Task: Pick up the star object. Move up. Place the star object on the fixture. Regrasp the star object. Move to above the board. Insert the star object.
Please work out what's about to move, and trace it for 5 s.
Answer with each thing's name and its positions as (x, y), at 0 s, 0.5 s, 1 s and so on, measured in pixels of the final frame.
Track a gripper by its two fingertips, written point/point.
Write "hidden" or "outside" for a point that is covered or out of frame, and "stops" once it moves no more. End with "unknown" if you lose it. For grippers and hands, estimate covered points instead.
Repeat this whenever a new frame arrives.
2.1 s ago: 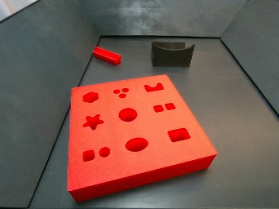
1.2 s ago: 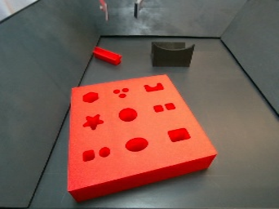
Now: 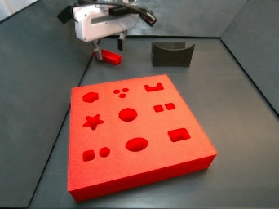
red star-shaped peg: (107, 56) (107, 56) (108, 56) (106, 56) (106, 47) (105, 36) (103, 20) (102, 4) (112, 0) (127, 1) (138, 2)
gripper: (121, 52)/(102, 60) (116, 59)/(106, 64) (116, 59)/(108, 62) (115, 59)/(107, 62) (114, 51)/(106, 55) (114, 40)/(105, 44) (113, 26)/(104, 29) (111, 6)/(101, 9) (121, 3)/(109, 5) (135, 3)/(122, 5) (145, 4)/(132, 4)

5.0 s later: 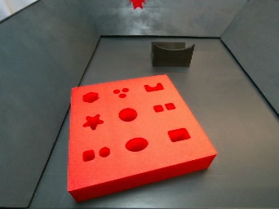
red star-shaped peg: (138, 2) (153, 2) (166, 2) (176, 4) (174, 14) (173, 36) (173, 40) (173, 45) stops
gripper: (145, 4)/(132, 4) (159, 5)/(146, 6) (174, 6)/(161, 7) (185, 6)/(172, 6) (183, 20)/(170, 20) (181, 42)/(169, 42) (180, 50)/(169, 50) (189, 45)/(163, 45) (194, 23)/(166, 22) (200, 4)/(168, 2) (200, 2)/outside

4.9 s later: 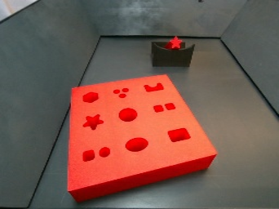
red star-shaped peg: (173, 45) (173, 45) (173, 45) (173, 45) (173, 45) (173, 45) (173, 45) (173, 45) (172, 44) (171, 40) (169, 37)
gripper: (200, 2)/outside (199, 2)/outside (197, 1)/outside outside outside outside (190, 5)/(161, 4) (186, 26)/(159, 26) (184, 41)/(158, 42) (184, 47)/(159, 47) (175, 41)/(164, 41)

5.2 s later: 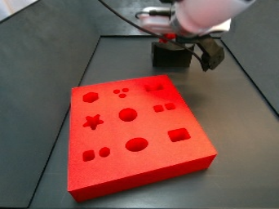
red star-shaped peg: (169, 35) (165, 15) hidden hidden hidden hidden (130, 0) (120, 17) (102, 44) (85, 71) (79, 93)
gripper: (173, 35)/(162, 35) (170, 17)/(158, 16) outside outside outside outside outside outside (111, 26)/(84, 23) (98, 69)/(77, 64) (92, 90)/(72, 85)

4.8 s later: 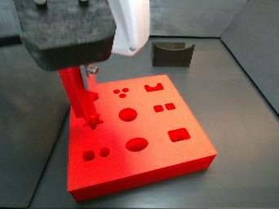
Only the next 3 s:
red star-shaped peg: (78, 89) (80, 99) (83, 101) (88, 108) (90, 115) (98, 113) (107, 110)
red board with shaped holes: (134, 132) (134, 132) (134, 132) (135, 132) (134, 131) (142, 130) (151, 127)
gripper: (91, 87)/(71, 82) (93, 94)/(73, 89) (95, 96)/(76, 91) (101, 101)/(82, 95) (101, 106)/(82, 100) (110, 104)/(92, 99) (119, 102)/(101, 97)

